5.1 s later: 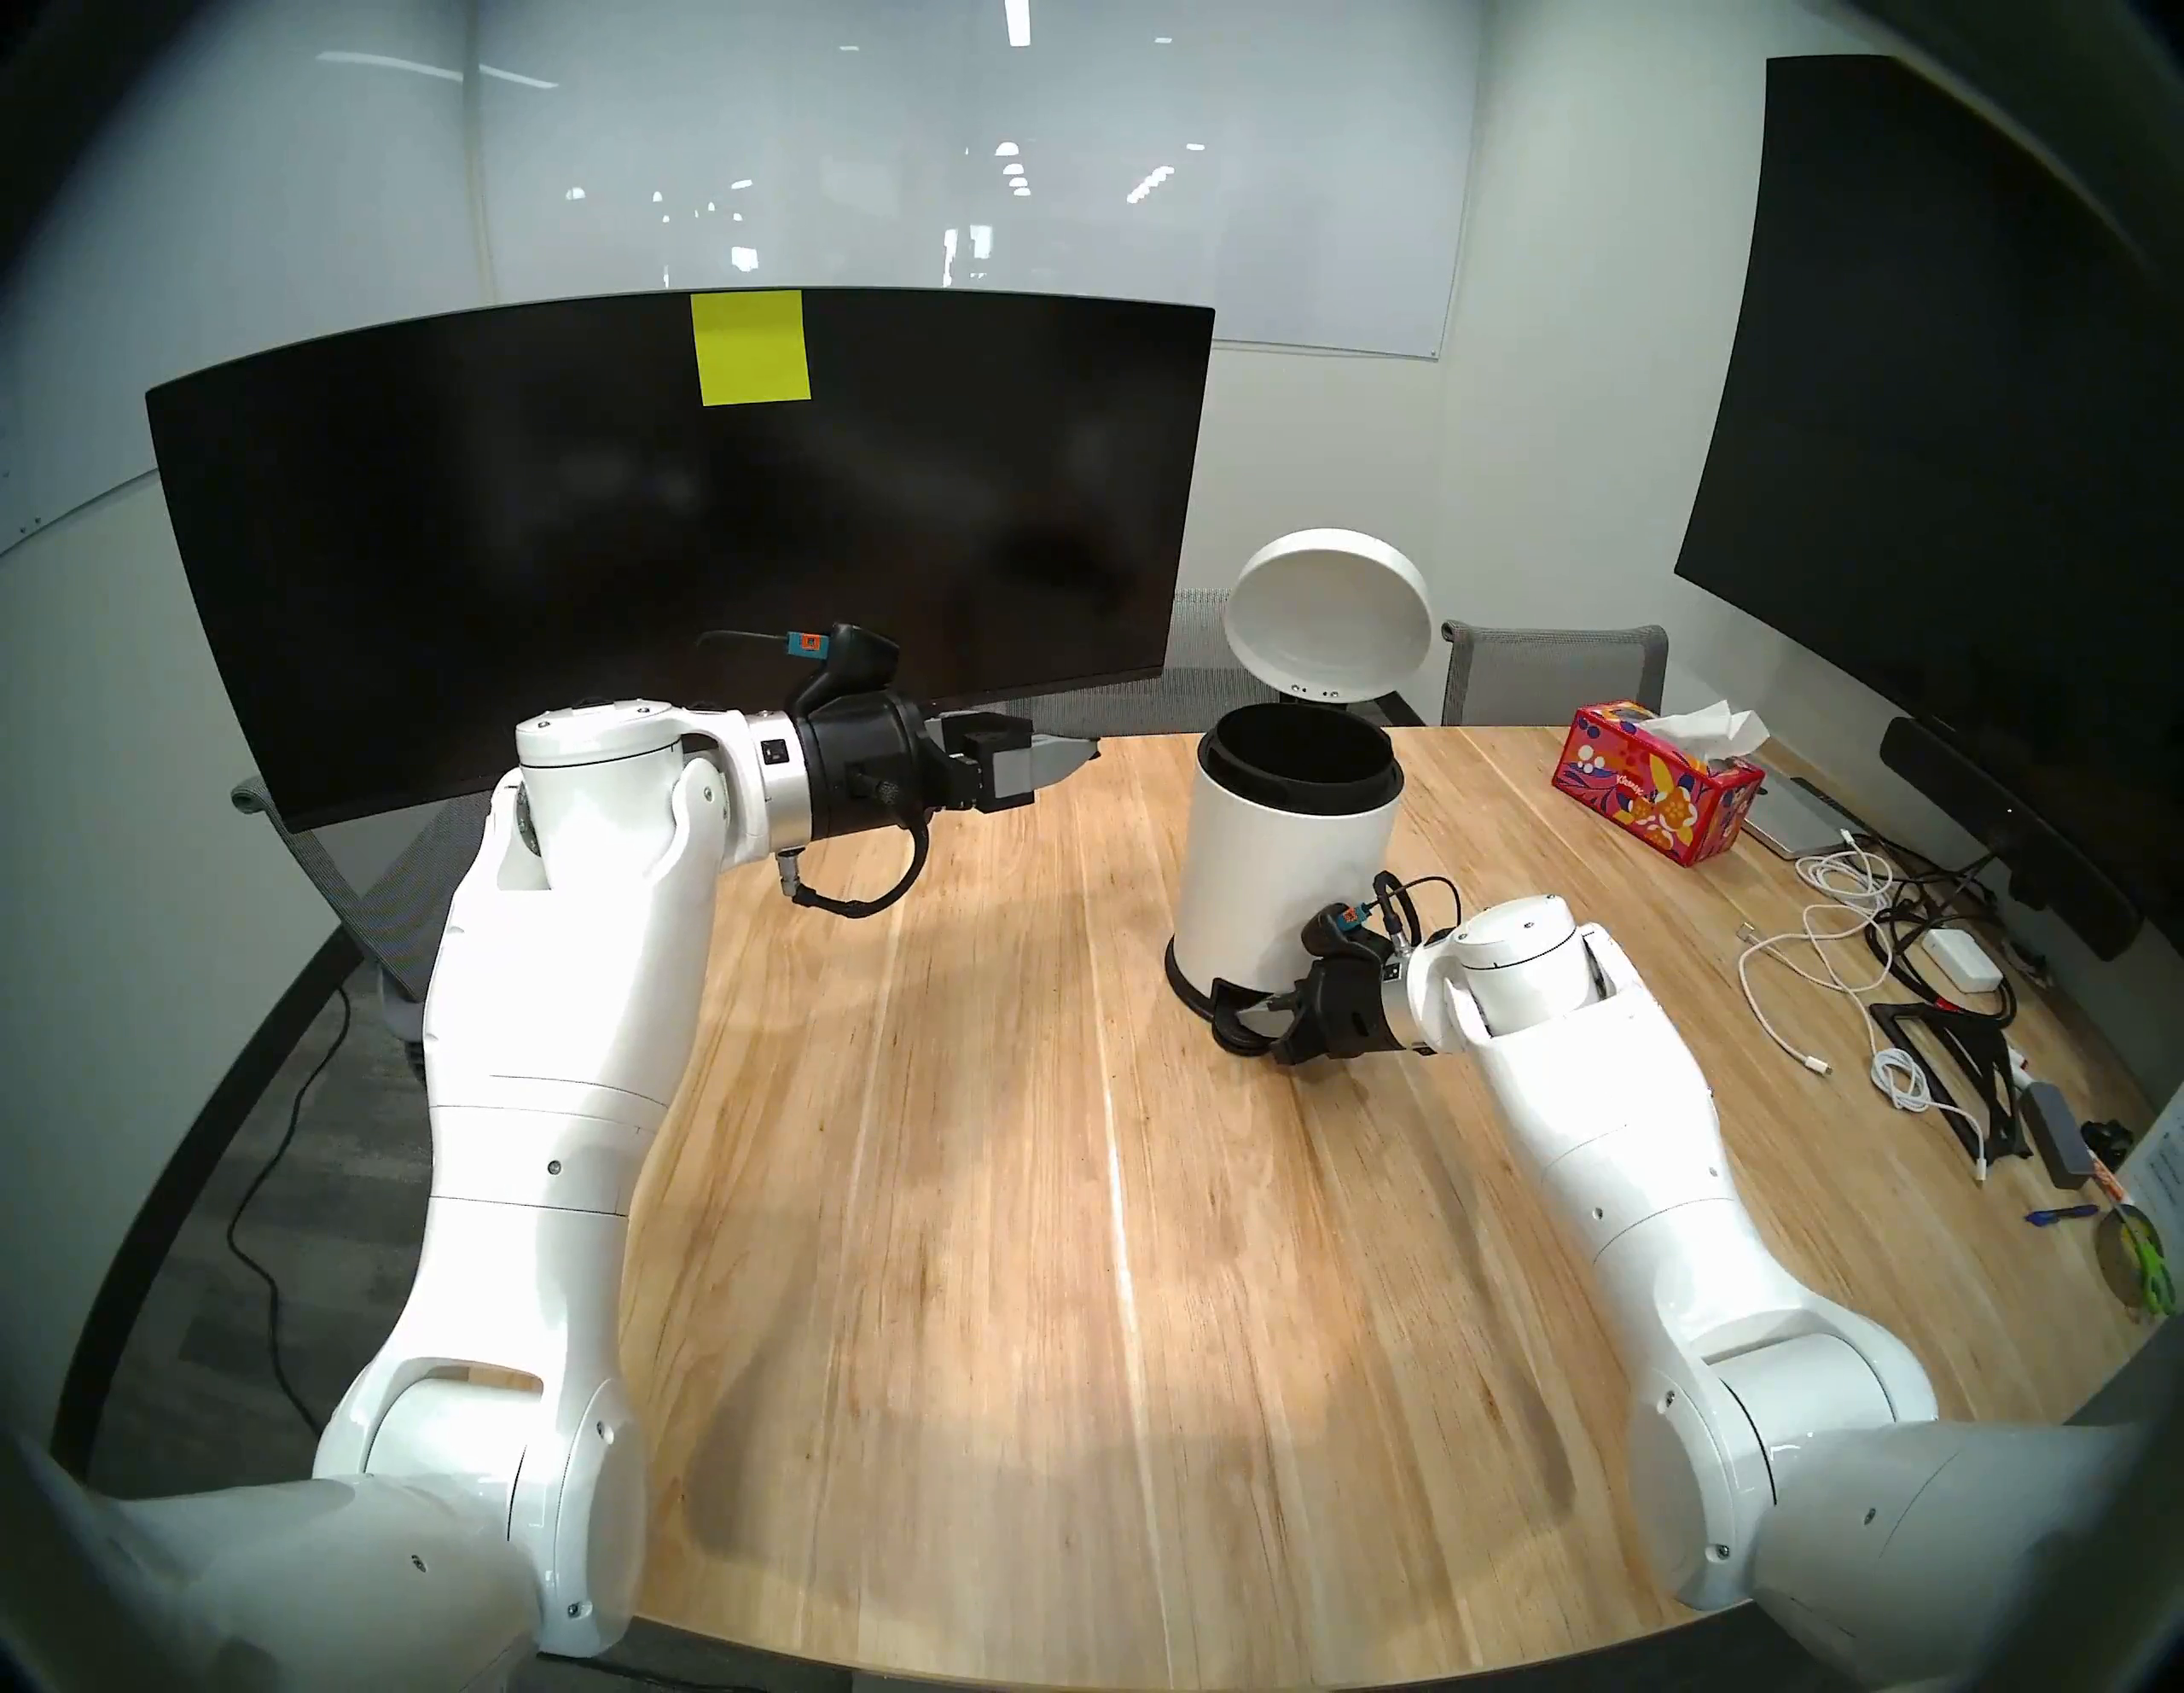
robot's left gripper: (1034, 722)/(1094, 740) (996, 719)/(1052, 737) (977, 676)/(1039, 705) (965, 676)/(1026, 711) (961, 676)/(1019, 711) (962, 675)/(1020, 710) (964, 674)/(1021, 709) (963, 674)/(1020, 708) (963, 674)/(1020, 708) (953, 662)/(1012, 695) (935, 650)/(1007, 681)

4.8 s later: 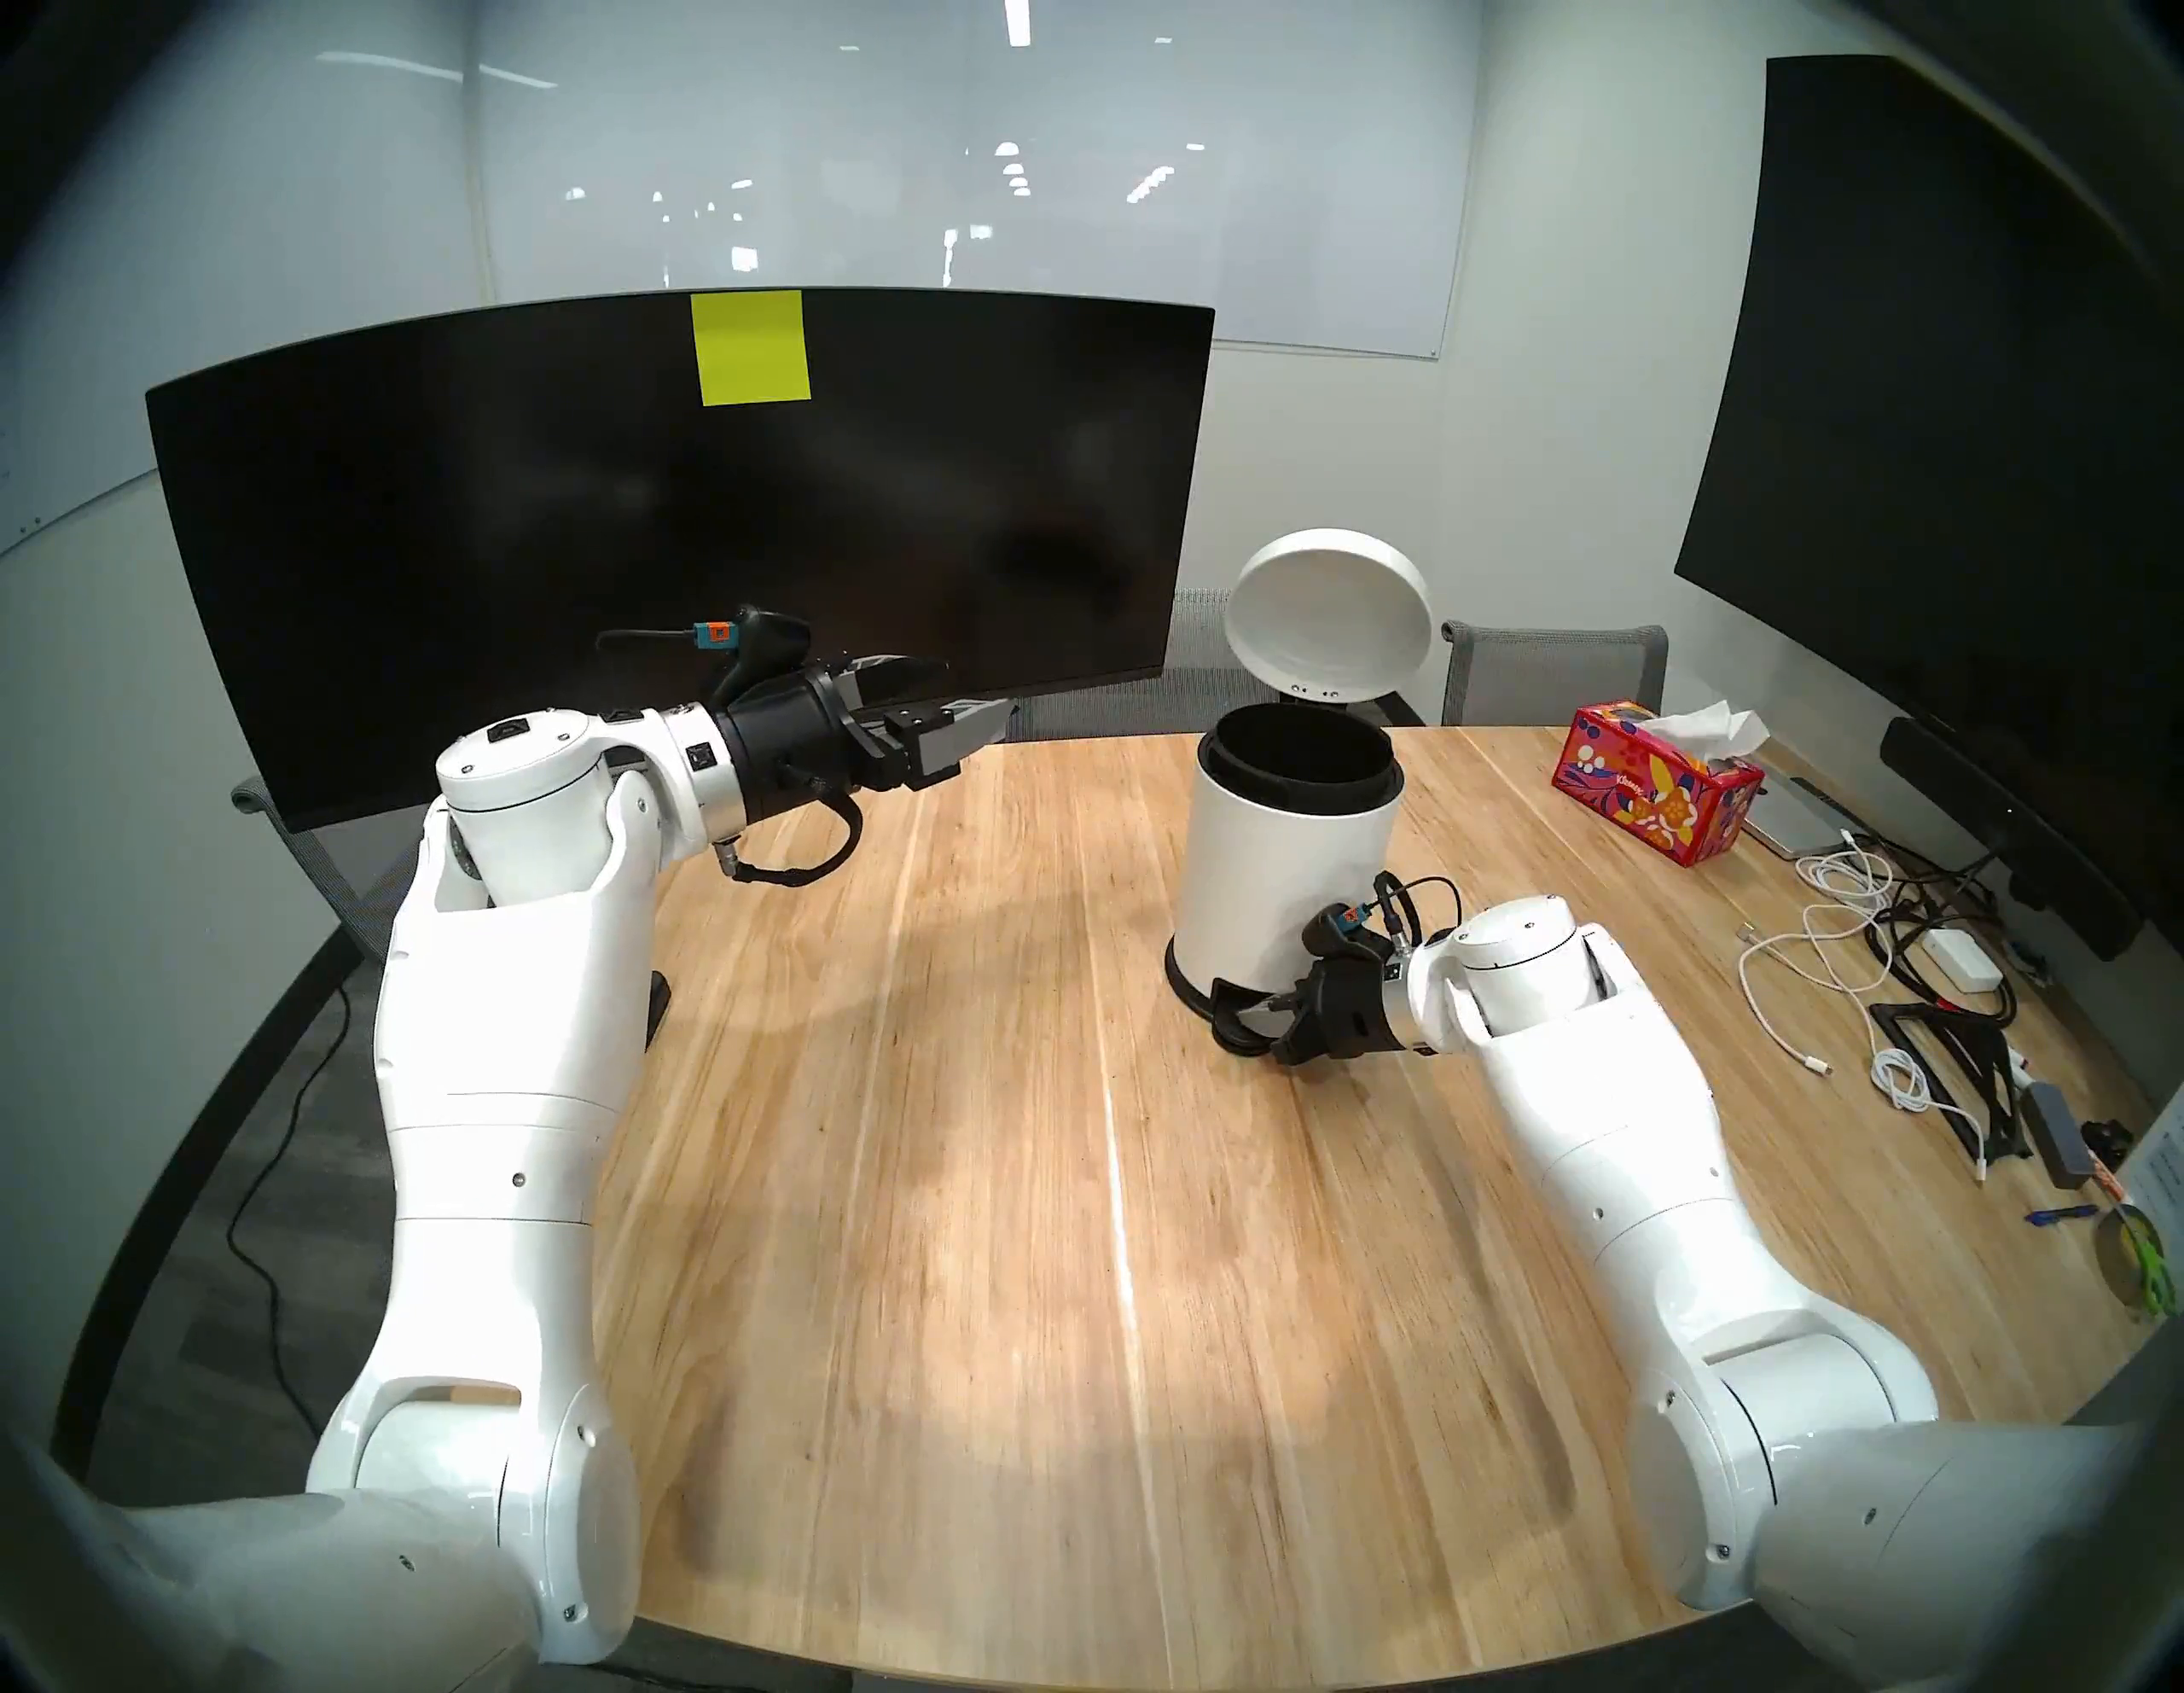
robot's left gripper: (948, 658)/(1014, 690) (897, 644)/(974, 669) (843, 623)/(919, 641) (814, 570)/(892, 588) (776, 543)/(853, 550) (771, 528)/(843, 525) (764, 499)/(829, 486) (747, 463)/(812, 447) (748, 438)/(807, 412) (748, 430)/(805, 395) (737, 416)/(796, 376)

